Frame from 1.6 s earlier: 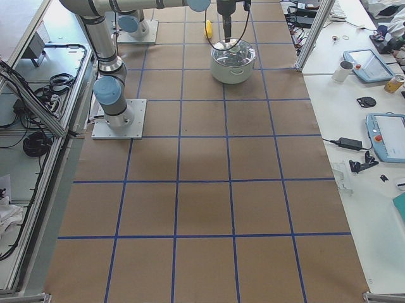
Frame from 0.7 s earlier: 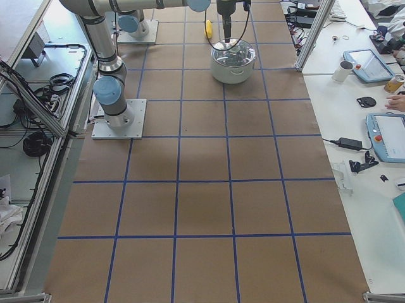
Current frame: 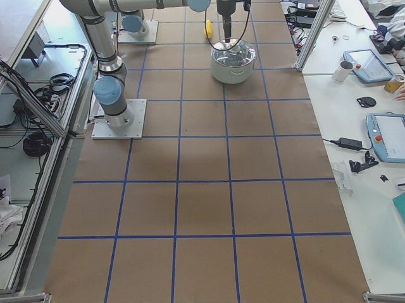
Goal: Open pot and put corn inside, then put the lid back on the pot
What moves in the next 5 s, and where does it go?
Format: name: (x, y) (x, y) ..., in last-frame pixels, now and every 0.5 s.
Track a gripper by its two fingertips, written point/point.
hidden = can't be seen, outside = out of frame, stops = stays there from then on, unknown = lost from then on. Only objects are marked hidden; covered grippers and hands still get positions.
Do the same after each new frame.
robot's left gripper: outside outside outside outside (208, 3)/(221, 7) (204, 12)/(217, 15) (204, 22)/(216, 25) (203, 27)/(215, 30) (201, 28)/(213, 32) (202, 30)/(210, 33) (204, 31)/(208, 32)
robot's right gripper: (227, 30)/(228, 43) (227, 30)/(228, 43) (227, 30)/(228, 43) (227, 30)/(228, 43) (227, 30)/(228, 43) (227, 30)/(228, 43) (227, 30)/(228, 43) (227, 31)/(228, 44) (231, 33)/(231, 45) (238, 32)/(237, 43) (233, 36)/(233, 46)

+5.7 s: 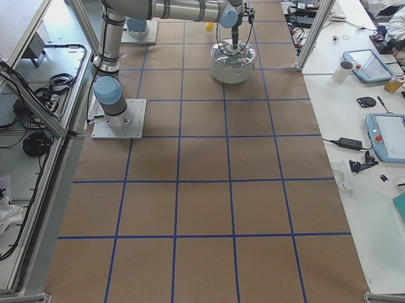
glass pot lid: (233, 52) (233, 52) (233, 52) (234, 50) (236, 47) (228, 44) (221, 42) (216, 41) stops
yellow corn cob: (210, 23) hidden hidden hidden hidden hidden hidden (236, 30) (237, 48) (236, 53) (235, 57)
robot's left gripper: (206, 25)/(211, 26) (208, 19)/(212, 20) (209, 14)/(213, 15) (210, 13)/(215, 14) (216, 11)/(221, 12) (225, 11)/(230, 11) (233, 20)/(238, 20) (233, 37)/(238, 37) (234, 48)/(240, 47) (233, 53)/(239, 53) (233, 57)/(238, 57)
robot's right gripper: (235, 40)/(235, 50) (236, 42)/(236, 51) (236, 43)/(235, 51) (236, 46)/(236, 51) (239, 39)/(239, 44) (231, 30)/(231, 37) (222, 30)/(222, 37) stops

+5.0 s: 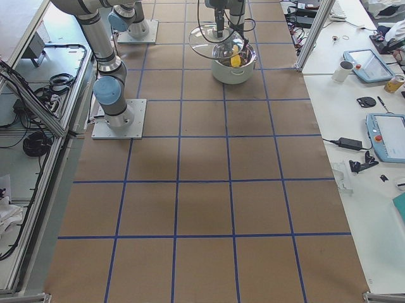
glass pot lid: (216, 42) (216, 42) (216, 42) (217, 42) (219, 43) (227, 42) (235, 41) (234, 46) (233, 50) stops
robot's left gripper: (233, 57)/(238, 57) (232, 58)/(239, 58) (228, 56)/(243, 56) (228, 52)/(243, 52) (226, 37)/(242, 37) (226, 17)/(241, 18) outside outside outside outside outside
robot's right gripper: (220, 32)/(221, 38) (219, 32)/(220, 38) (220, 32)/(221, 38) (220, 32)/(221, 38) (221, 33)/(222, 39) (229, 33)/(230, 39) (237, 34)/(238, 40) (236, 38)/(236, 43) (235, 43)/(235, 48) stops

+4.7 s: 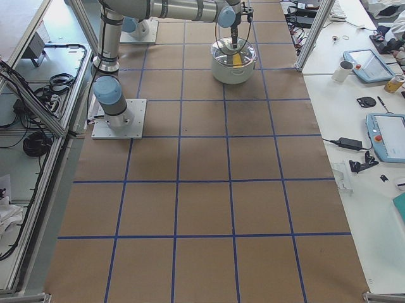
robot's right gripper: (235, 44)/(235, 49) (236, 44)/(236, 50) (237, 45)/(237, 50) (237, 45)/(237, 50) (236, 46)/(237, 51) (236, 46)/(237, 51) (236, 42)/(237, 50) (236, 31)/(237, 42) (224, 26)/(224, 37) (221, 24)/(222, 35) (221, 25)/(221, 36)

